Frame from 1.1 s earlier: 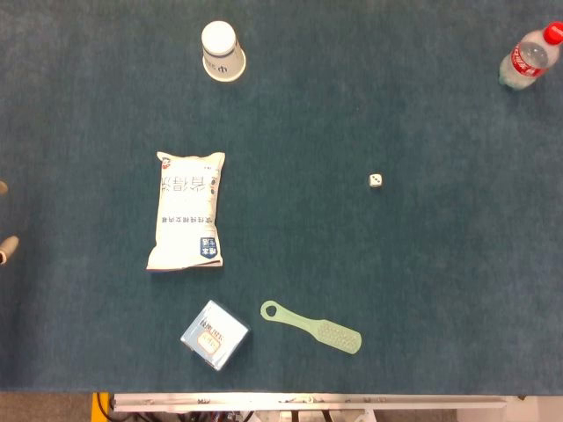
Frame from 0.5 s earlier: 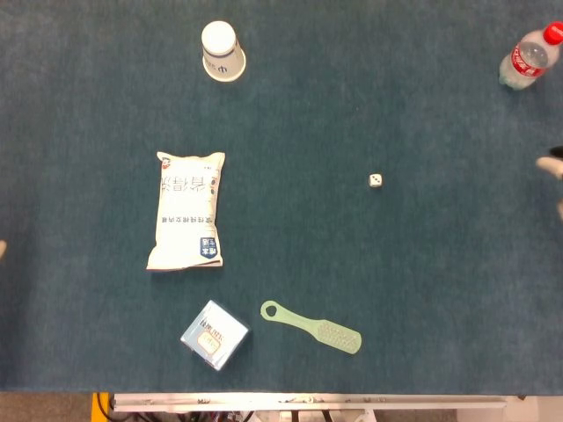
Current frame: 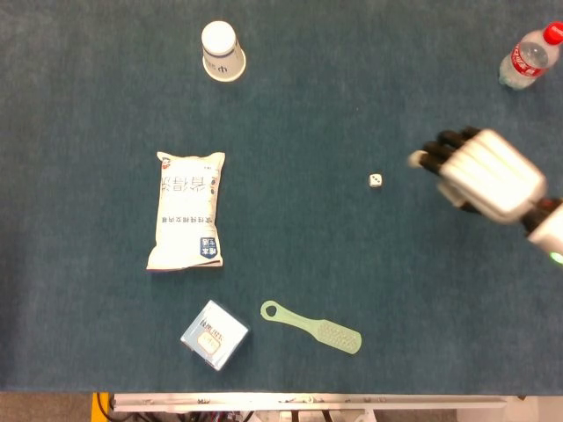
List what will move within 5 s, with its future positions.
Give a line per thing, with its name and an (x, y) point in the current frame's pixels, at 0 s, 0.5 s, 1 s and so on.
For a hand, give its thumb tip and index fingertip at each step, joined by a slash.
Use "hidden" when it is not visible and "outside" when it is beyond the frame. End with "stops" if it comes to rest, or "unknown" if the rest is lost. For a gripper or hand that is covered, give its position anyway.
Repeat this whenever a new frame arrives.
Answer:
small white die: (376, 180) (376, 180) (376, 180) hidden hidden hidden hidden hidden (396, 182) stops
right robot hand: (441, 186)/(412, 160) (389, 180)/(364, 158) (380, 183)/(362, 165) (372, 189)/(354, 178) (371, 189)/(355, 178) (379, 187)/(363, 177) (392, 186)/(376, 175) (406, 183)/(391, 172) (410, 179)/(396, 168) (406, 176)/(393, 166) (400, 176)/(388, 165)

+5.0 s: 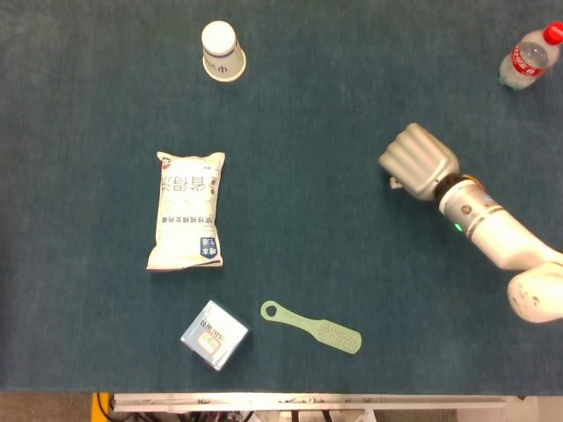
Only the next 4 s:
small white die: (396, 182) (396, 182) (395, 187) (394, 192) (394, 193) (392, 198) stops
right robot hand: (400, 176)/(388, 165) (397, 180)/(384, 169) (396, 186)/(383, 175) (396, 191)/(383, 180) (396, 192)/(382, 181) (394, 196)/(380, 186) (420, 197)/(399, 178) (454, 195)/(432, 167) outside

